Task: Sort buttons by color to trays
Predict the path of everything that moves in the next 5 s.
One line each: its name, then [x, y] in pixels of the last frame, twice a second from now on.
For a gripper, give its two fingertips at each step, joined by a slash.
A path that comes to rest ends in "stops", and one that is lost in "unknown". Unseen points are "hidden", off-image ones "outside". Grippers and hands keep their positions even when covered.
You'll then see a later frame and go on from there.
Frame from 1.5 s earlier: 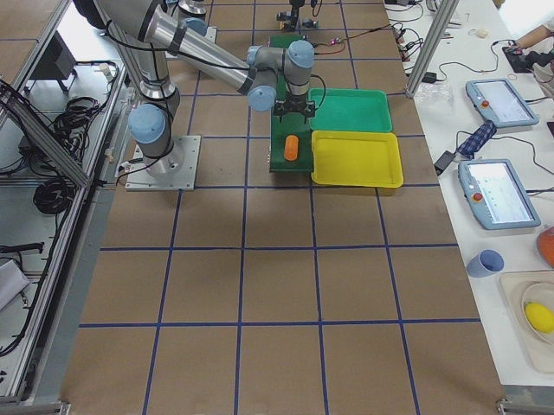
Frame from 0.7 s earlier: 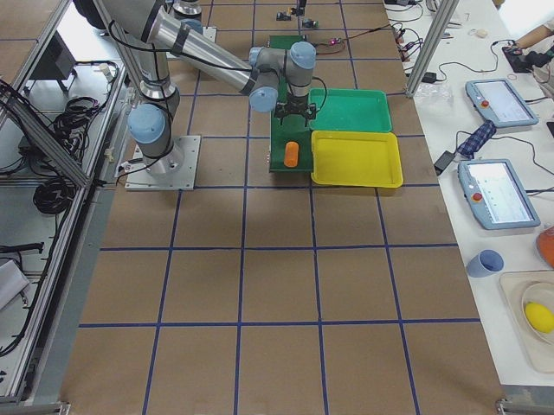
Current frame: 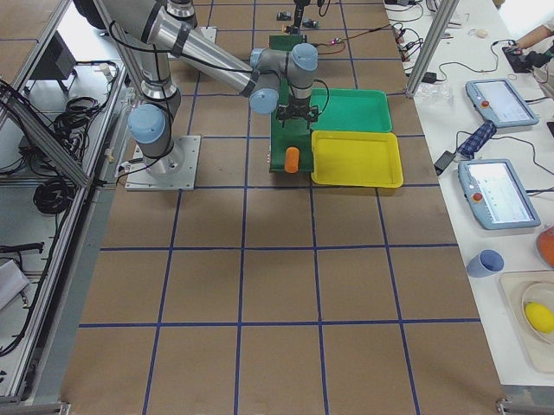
plain orange cylinder: [292, 160] [287, 179] [282, 199] [283, 205] stops
orange cylinder with white print: hidden hidden [292, 109] [291, 112] [289, 115] [289, 120] [290, 124] [290, 128] [291, 131] [291, 135] [291, 138]
yellow push button: [291, 29] [289, 35] [288, 40] [287, 44] [287, 46] hidden hidden hidden hidden hidden hidden
green push button: [284, 16] [284, 16] [284, 16] [284, 16] [284, 16] [284, 16] [284, 16] [284, 16] [284, 16] [291, 13] [298, 10]
robot's left gripper: [295, 29]/[295, 33] [292, 33]/[291, 37] [297, 17]/[296, 27] outside outside [290, 2]/[289, 10] [290, 8]/[288, 17] [290, 11]/[288, 19] [288, 16]/[287, 20] [299, 10]/[298, 14] [304, 11]/[303, 15]
robot's right gripper: [284, 126]/[307, 128] [287, 128]/[310, 130] [293, 131]/[315, 134] [291, 130]/[313, 132] [287, 134]/[310, 137] [284, 133]/[307, 136] [282, 129]/[304, 132] [281, 125]/[303, 126] [281, 124]/[303, 125] [287, 123]/[310, 124] [293, 118]/[314, 123]

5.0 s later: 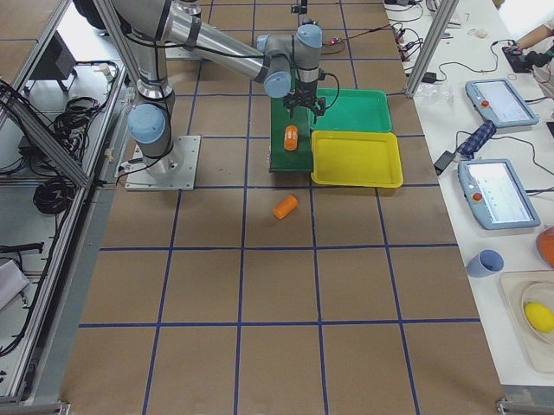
orange cylinder with white print: [291, 138] [291, 142] [292, 145] [292, 149] [292, 154] [292, 158] [292, 162] [278, 191] [274, 198] stops
yellow push button: hidden hidden [289, 100] [290, 103] [291, 106] [291, 109] [292, 112] [309, 115] [342, 128] [353, 137] [352, 142]
green push button: [298, 10] [293, 20] [289, 31] hidden hidden hidden hidden hidden [289, 54] hidden hidden
green push button: [310, 23] [310, 23] [310, 23] [310, 23] [310, 23] [310, 23] [310, 23] [310, 23] [311, 20] [308, 17] [304, 14]
robot's left gripper: [304, 11]/[303, 14] [295, 26]/[295, 30] [292, 32]/[291, 36] [293, 29]/[293, 35] [306, 9]/[305, 17] [313, 6]/[308, 14] [312, 11]/[306, 19] [312, 17]/[306, 25] [310, 21]/[307, 25] [309, 13]/[307, 17] [304, 15]/[302, 18]
robot's right gripper: [293, 118]/[314, 123] [297, 110]/[310, 123] [300, 107]/[303, 123] [300, 102]/[298, 119] [296, 97]/[293, 114] [292, 99]/[290, 114] [291, 109]/[290, 116] [307, 111]/[306, 118] [345, 125]/[345, 132] [353, 133]/[355, 143] [343, 123]/[347, 139]

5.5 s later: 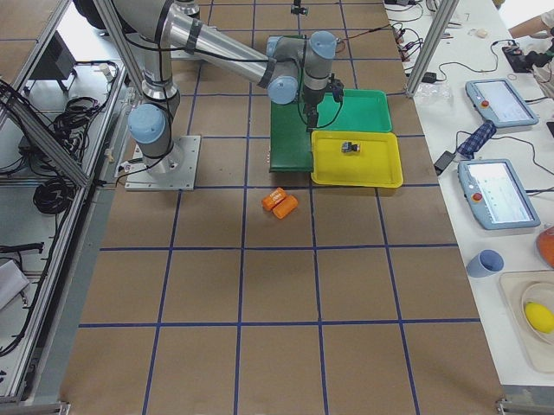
yellow push button: hidden hidden hidden [289, 106] [291, 108] [314, 116] [334, 126] [344, 138] stops
green push button: [299, 10] hidden hidden hidden hidden hidden [293, 41] [293, 44] [293, 47] hidden hidden
robot's left gripper: [297, 11]/[296, 14] [291, 16]/[290, 19] [288, 24]/[288, 28] [288, 32]/[288, 36] [290, 31]/[290, 36] [284, 14]/[285, 23] outside outside outside outside outside
robot's right gripper: [306, 114]/[309, 131] [296, 111]/[295, 129] [292, 96]/[290, 114] [288, 102]/[287, 117] [297, 108]/[297, 113] [316, 112]/[317, 118] [348, 129]/[350, 135] [350, 132]/[353, 144] [341, 111]/[345, 129] [321, 91]/[325, 109] [300, 95]/[304, 113]

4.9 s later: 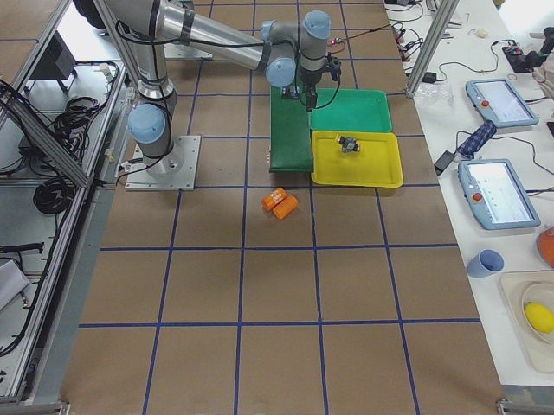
green push button: [290, 93] [290, 95] [291, 98] [291, 102] [292, 106] [292, 109] [293, 113] [309, 113] [328, 113] [338, 113] [338, 116]
robot's right gripper: [305, 93]/[309, 111] [296, 101]/[298, 119] [295, 102]/[295, 121] [292, 100]/[291, 118] [290, 97]/[288, 115] [290, 100]/[288, 118] [291, 105]/[289, 121] [295, 110]/[295, 117] [321, 105]/[321, 113] [339, 109]/[339, 121] [329, 96]/[330, 114]

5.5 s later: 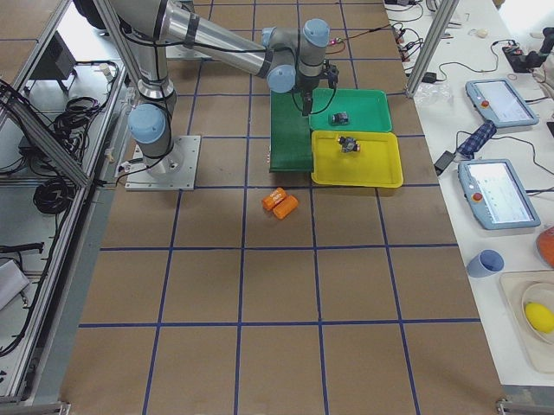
green push button: hidden hidden hidden hidden [294, 101] [295, 104] [310, 102] [327, 106] [337, 105] [338, 100] [338, 100]
robot's right gripper: [303, 98]/[305, 116] [302, 104]/[303, 121] [302, 103]/[300, 120] [299, 98]/[298, 116] [295, 92]/[294, 108] [294, 98]/[294, 113] [303, 104]/[303, 111] [333, 102]/[334, 109] [340, 90]/[343, 105] [324, 62]/[329, 79] [292, 59]/[297, 76]

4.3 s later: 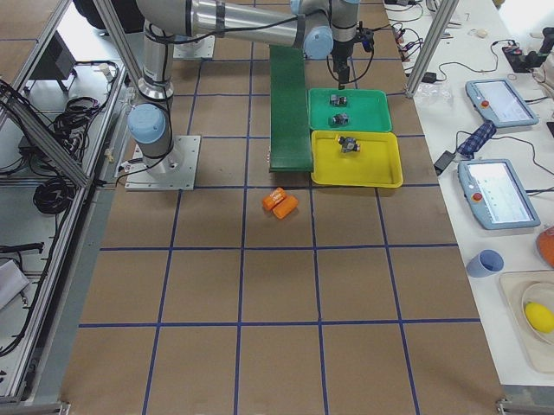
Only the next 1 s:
robot's right gripper: [336, 72]/[341, 88] [302, 57]/[307, 74] [288, 60]/[293, 77]

